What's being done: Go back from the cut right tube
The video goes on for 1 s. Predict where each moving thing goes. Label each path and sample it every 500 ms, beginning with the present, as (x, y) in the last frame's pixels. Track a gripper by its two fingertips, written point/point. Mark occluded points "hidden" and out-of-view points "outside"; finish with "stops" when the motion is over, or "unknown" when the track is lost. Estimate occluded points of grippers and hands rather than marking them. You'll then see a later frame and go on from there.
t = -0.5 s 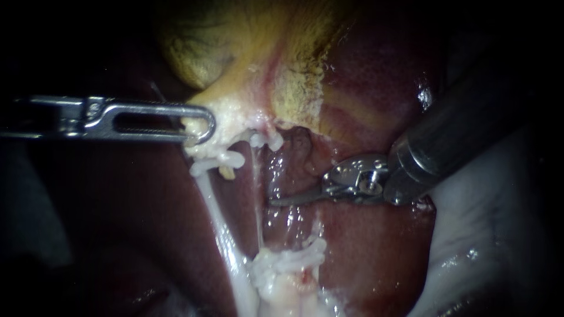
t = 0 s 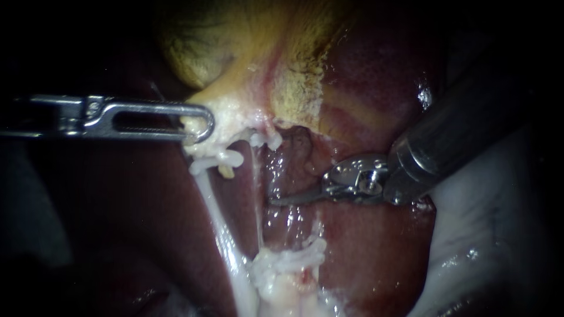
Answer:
right gripper: (267, 203)/(267, 204) (267, 188)/(269, 224) (323, 173)/(332, 215)

